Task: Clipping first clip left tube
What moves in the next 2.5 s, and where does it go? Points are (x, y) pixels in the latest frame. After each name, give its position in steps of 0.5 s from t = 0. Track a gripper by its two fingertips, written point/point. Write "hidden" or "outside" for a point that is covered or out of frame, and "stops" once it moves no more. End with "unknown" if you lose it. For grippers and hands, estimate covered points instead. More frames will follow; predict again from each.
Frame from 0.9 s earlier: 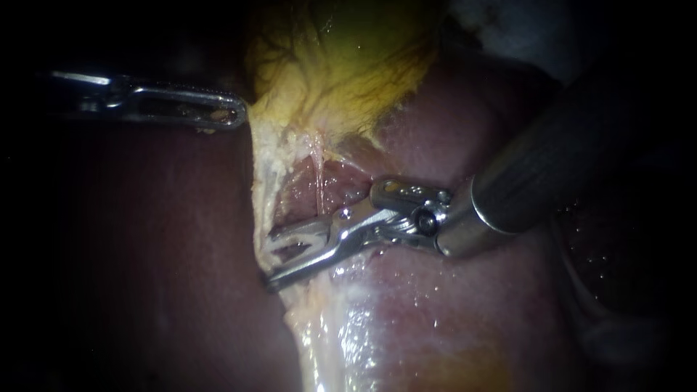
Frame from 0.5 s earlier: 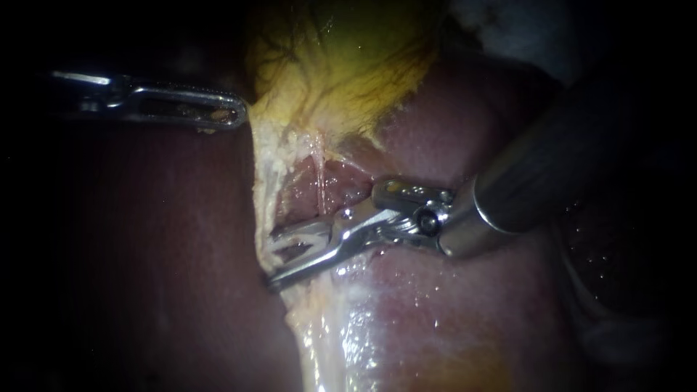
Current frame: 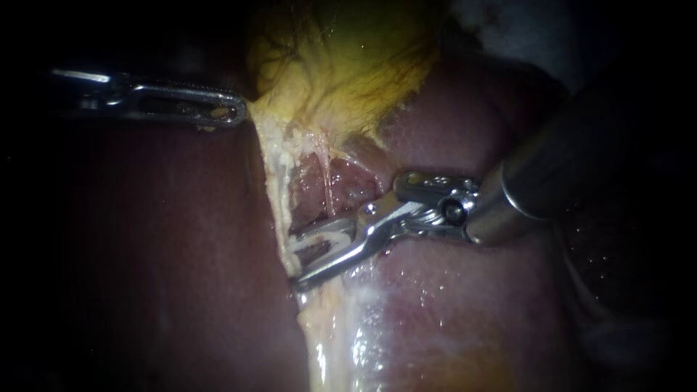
white surgical clip: (321, 248) (326, 248) (313, 247) (300, 254) (295, 274) (294, 279)
thick cream-coloured duct: (282, 225) (298, 228) (295, 227) stops
right gripper: (281, 238)/(294, 286) (279, 229)/(309, 285) (275, 233)/(294, 279) (267, 245)/(279, 286) (259, 264)/(277, 311) (258, 271)/(274, 313)

